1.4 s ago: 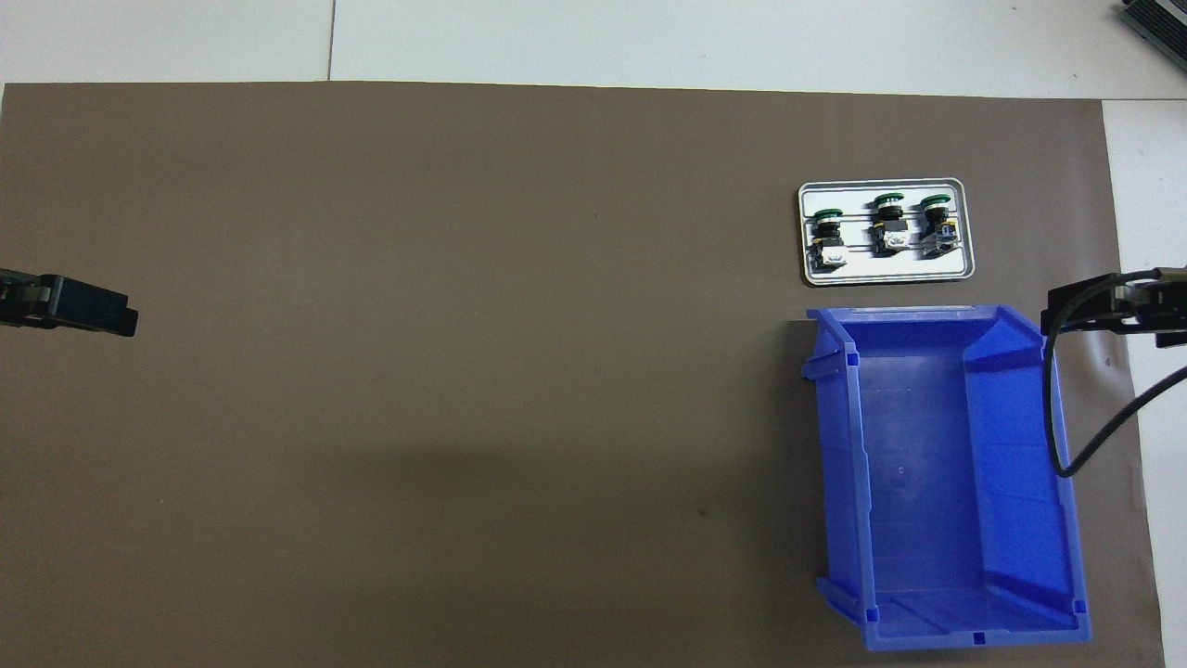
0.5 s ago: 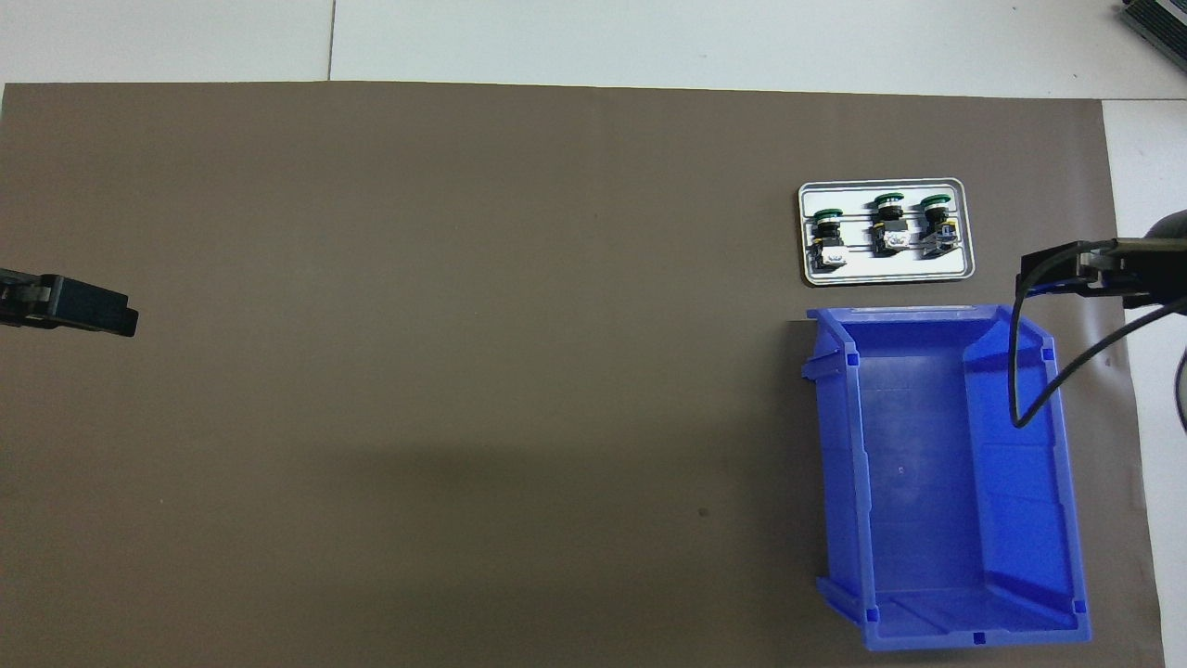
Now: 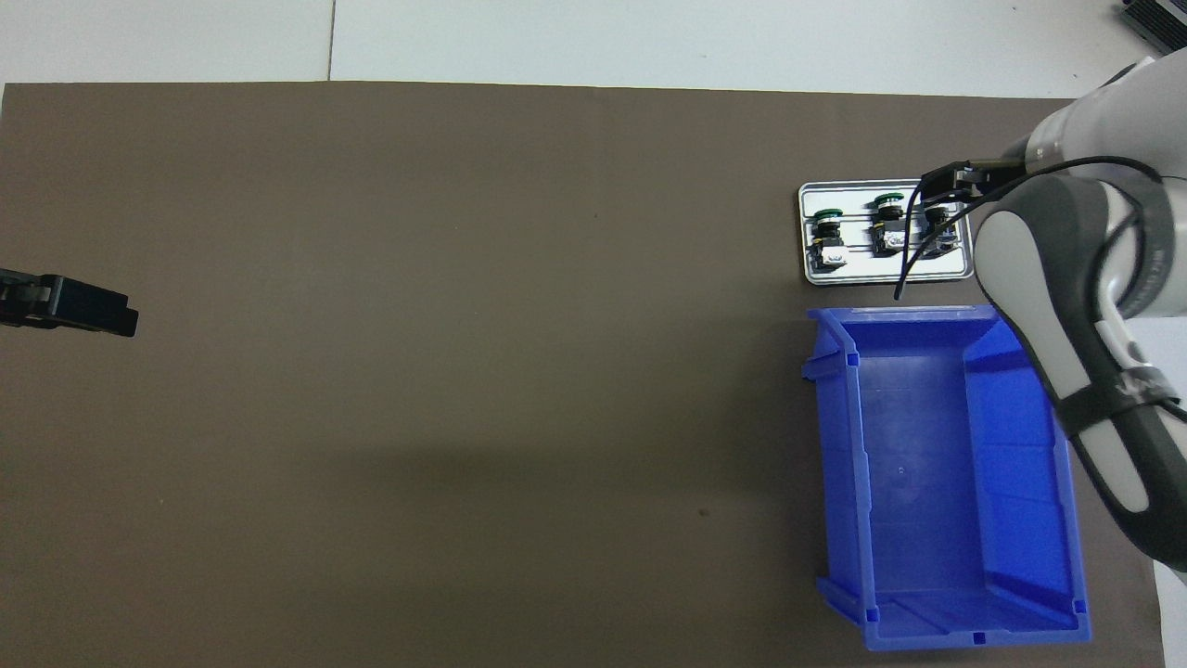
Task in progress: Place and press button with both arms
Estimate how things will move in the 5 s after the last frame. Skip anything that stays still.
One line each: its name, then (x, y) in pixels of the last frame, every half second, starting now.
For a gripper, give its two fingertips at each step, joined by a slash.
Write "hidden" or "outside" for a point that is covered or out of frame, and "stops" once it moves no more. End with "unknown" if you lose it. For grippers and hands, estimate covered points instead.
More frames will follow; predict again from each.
green push button: (890, 223) (890, 223) (890, 223) (891, 218) (892, 205) (863, 188) (724, 210) hidden hidden hidden (530, 347)
robot's left gripper: (122, 321)/(15, 313) (122, 321)/(15, 313) (122, 321)/(15, 313) (122, 321)/(15, 313) (122, 321)/(15, 313) (122, 321)/(15, 313) (122, 321)/(15, 313) (123, 321)/(16, 313) (127, 318)/(22, 303) (122, 310)/(23, 273) (147, 307)/(74, 239)
robot's right gripper: (1007, 200)/(928, 197) (940, 197)/(873, 203) (916, 213)/(855, 221) (905, 224)/(861, 230) (901, 220)/(875, 220) (878, 191)/(851, 177) (732, 220)/(713, 195) (592, 281)/(582, 251) (532, 322)/(531, 294) (523, 349)/(523, 322) (525, 365)/(521, 312)

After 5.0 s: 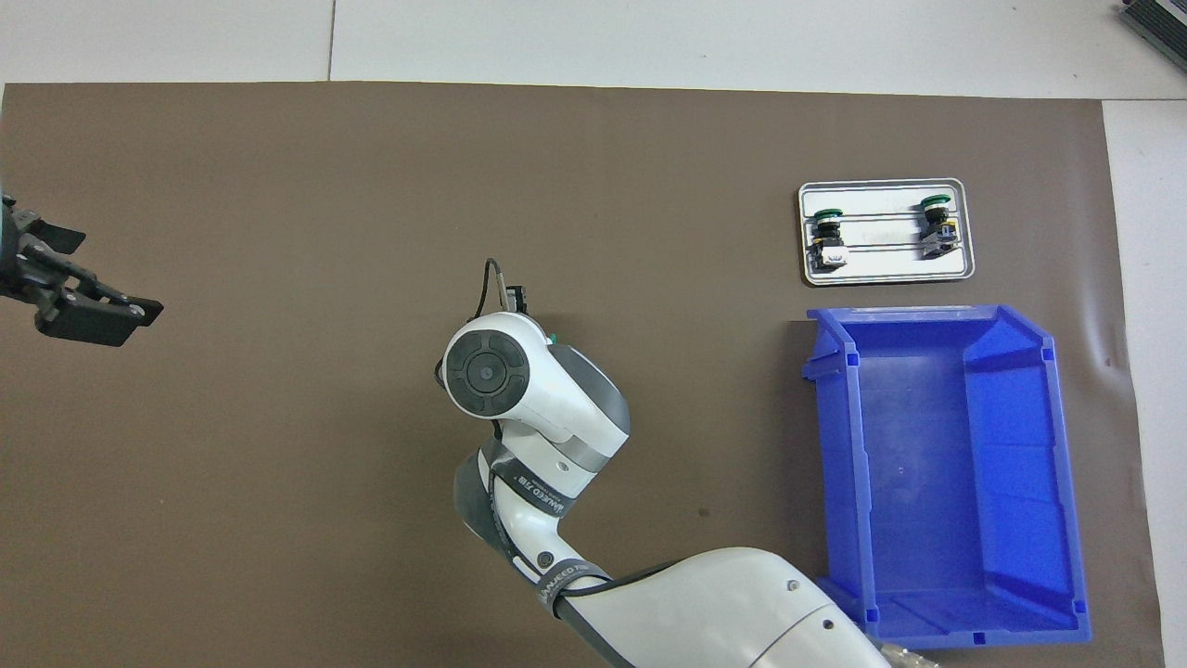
green push button: (530, 347) (530, 347) (530, 347) (530, 347) hidden hidden hidden hidden (473, 293) (470, 296) (454, 315)
robot's left gripper: (146, 308)/(72, 240) (214, 306)/(176, 220) (388, 310)/(376, 231) (516, 342)/(506, 272) (546, 363)/(537, 300) (550, 383)/(542, 323) (547, 357)/(542, 331) (527, 325)/(517, 300) (489, 306)/(477, 283) (482, 299)/(469, 277) (469, 321)/(458, 297)
robot's right gripper: (525, 365)/(521, 313) (594, 310)/(568, 239) (774, 250)/(717, 188) (986, 234)/(899, 192) (1133, 282)/(1027, 255) (1141, 314)/(1033, 290) (1141, 315)/(1033, 291) (1142, 315)/(1033, 292) (1141, 317)/(1033, 294) outside/(1079, 302) (1160, 314)/(1051, 301)

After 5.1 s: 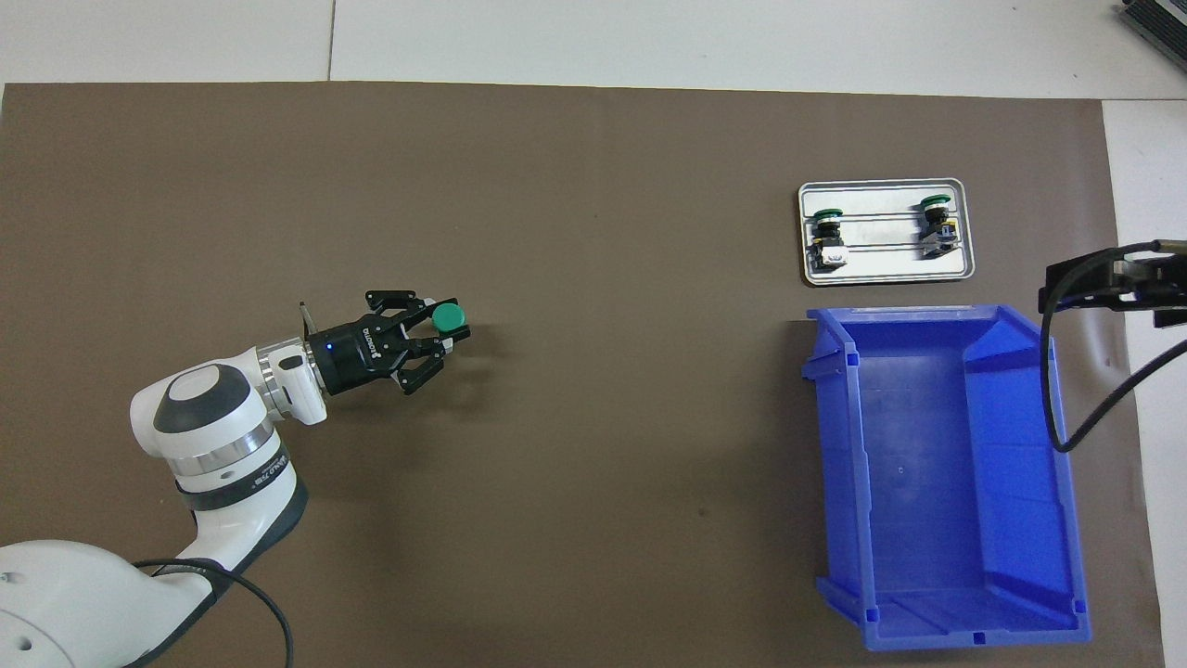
robot's left gripper: (465, 324)/(454, 301) (457, 328)/(444, 301) (442, 322)/(428, 295) (420, 304)/(408, 283) (420, 284)/(406, 272) (425, 286)/(411, 277) (416, 279)/(407, 274) (413, 287)/(412, 287) (406, 293)/(406, 293) (433, 306)/(432, 305) (444, 316)/(444, 316)
robot's right gripper: (1157, 314)/(1048, 301) (1149, 314)/(1040, 302) (1138, 314)/(1029, 304) (1136, 316)/(1028, 306) (1134, 318)/(1026, 308) stops

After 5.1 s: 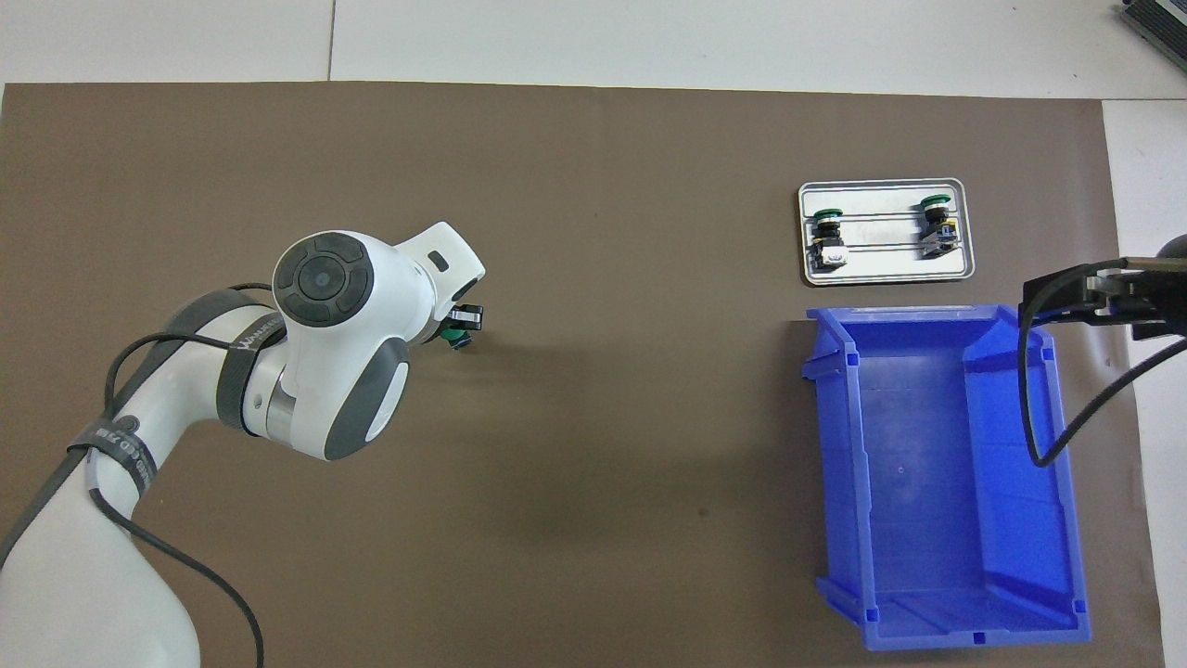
robot's left gripper: (445, 316)/(444, 316) (435, 315)/(434, 315) (348, 314)/(317, 309) (249, 301)/(166, 293) (122, 272)/(22, 273) (107, 303)/(5, 305) (107, 314)/(5, 315) stops
robot's right gripper: (1135, 327)/(1027, 316) (1134, 327)/(1027, 316) (1085, 327)/(981, 317) (871, 306)/(779, 300) (628, 313)/(549, 306) (503, 338)/(430, 346) (487, 318)/(421, 340) (491, 323)/(432, 354) (481, 325)/(439, 349) (463, 329)/(443, 341) (461, 331)/(442, 342)

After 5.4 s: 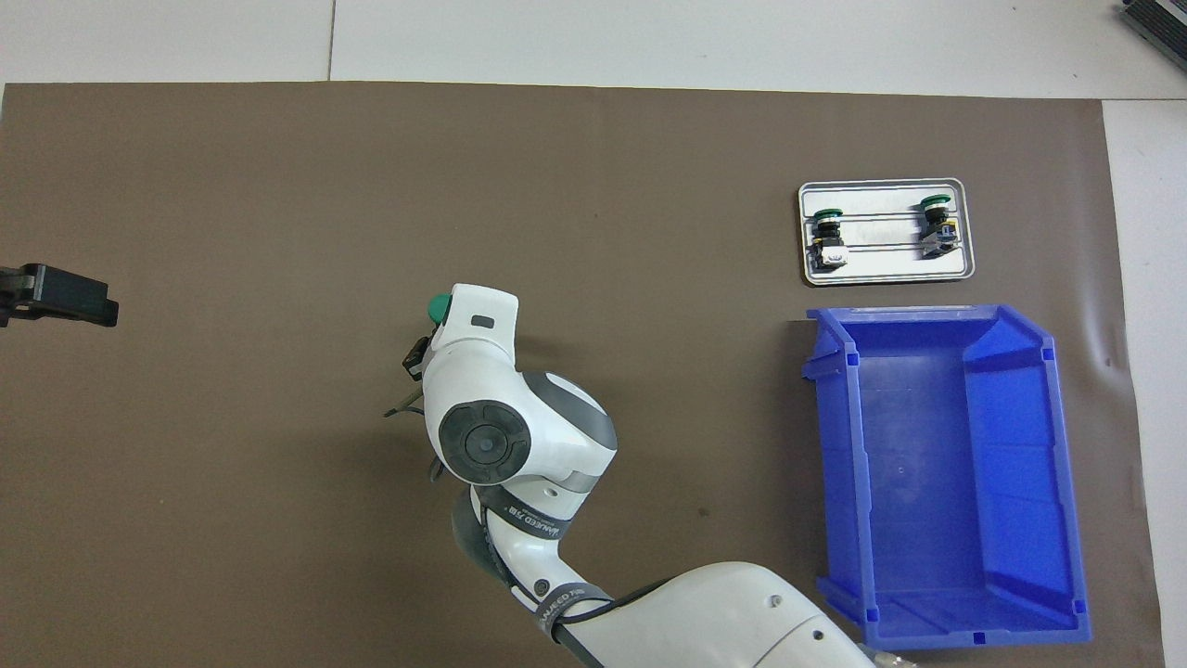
green push button: (443, 312) (612, 284) (780, 257) (915, 251) (925, 323) (923, 363) (913, 379) (904, 396) stops
robot's right gripper: (466, 311)/(447, 323) (582, 219)/(558, 227) (782, 227)/(755, 234) (939, 274)/(914, 281) (951, 347)/(927, 353) (927, 380)/(906, 385) (934, 392)/(901, 400) (966, 366)/(898, 373) (1030, 335)/(949, 330) (1150, 312)/(1050, 301) (1156, 306)/(1056, 293)

